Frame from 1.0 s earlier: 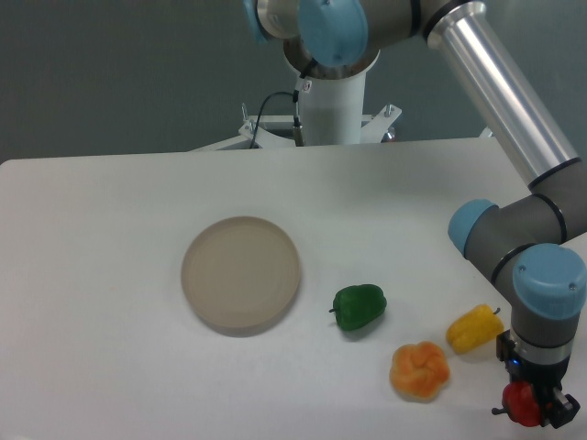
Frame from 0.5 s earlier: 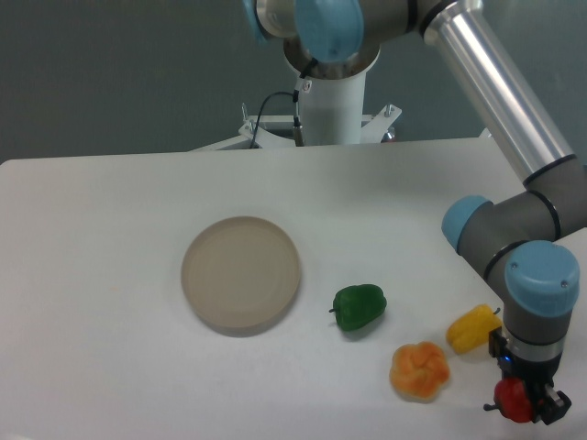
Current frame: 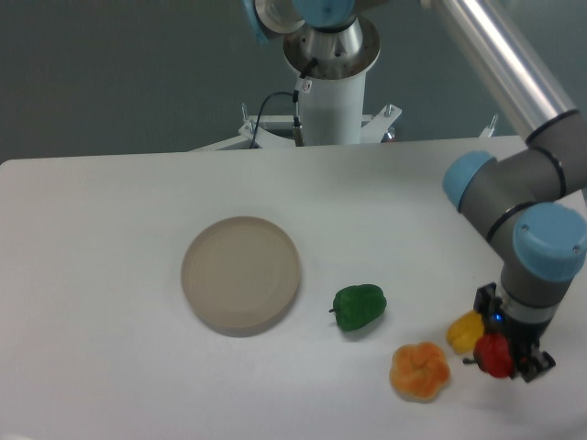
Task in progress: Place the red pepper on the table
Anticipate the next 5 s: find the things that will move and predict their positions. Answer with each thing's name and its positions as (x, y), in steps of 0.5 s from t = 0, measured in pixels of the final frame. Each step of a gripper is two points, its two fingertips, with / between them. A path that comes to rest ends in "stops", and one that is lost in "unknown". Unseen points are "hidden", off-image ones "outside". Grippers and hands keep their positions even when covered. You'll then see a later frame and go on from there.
red pepper: (495, 355) (526, 297) (529, 263) (495, 245) (482, 242) (476, 242) stops
gripper: (505, 361)/(492, 343) (535, 311)/(527, 292) (538, 274)/(532, 257) (501, 257)/(497, 240) (486, 253)/(481, 237) (480, 253)/(473, 237) (475, 253)/(469, 236) (475, 254)/(469, 237) (476, 255)/(470, 238) (477, 257)/(469, 236) (479, 260)/(469, 233)

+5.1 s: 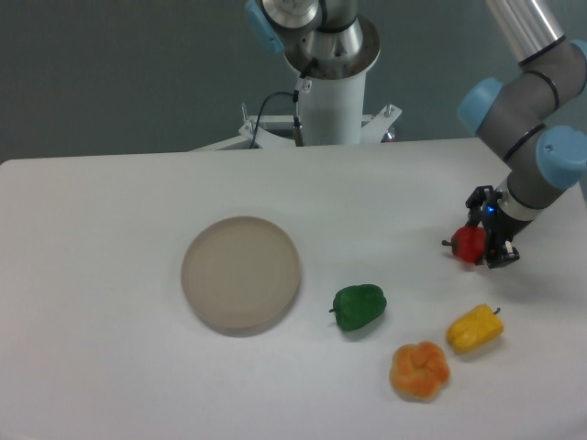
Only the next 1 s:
gripper: (481, 261)/(469, 231) (487, 265)/(472, 226) (509, 274)/(490, 231)

